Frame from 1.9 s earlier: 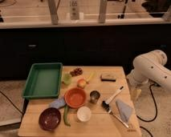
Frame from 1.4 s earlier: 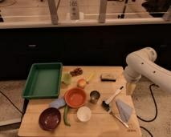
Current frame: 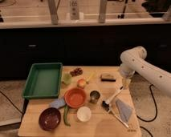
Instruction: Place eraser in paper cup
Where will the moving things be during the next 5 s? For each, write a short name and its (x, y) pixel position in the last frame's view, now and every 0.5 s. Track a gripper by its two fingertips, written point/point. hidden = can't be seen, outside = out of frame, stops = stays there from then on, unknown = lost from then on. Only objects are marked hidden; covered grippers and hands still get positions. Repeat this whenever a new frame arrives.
robot's right gripper: (123, 87)/(117, 71) (123, 86)/(117, 71) (123, 85)/(117, 71) (122, 85)/(116, 71) (120, 85)/(115, 71) (119, 85)/(113, 71) (117, 85)/(112, 71) (116, 85)/(111, 72) (115, 86)/(110, 73) (114, 86)/(109, 73) (113, 86)/(107, 73)

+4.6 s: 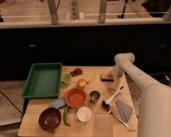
robot's right gripper: (114, 86)/(109, 73) (113, 86)/(107, 73) (112, 86)/(106, 74) stops

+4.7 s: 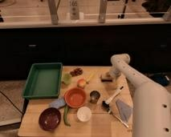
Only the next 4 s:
robot's right gripper: (113, 86)/(106, 74) (113, 86)/(106, 74) (113, 86)/(106, 75) (113, 86)/(106, 75) (114, 86)/(106, 75) (114, 86)/(106, 75) (114, 86)/(106, 75) (114, 86)/(106, 75) (110, 82)/(107, 78)

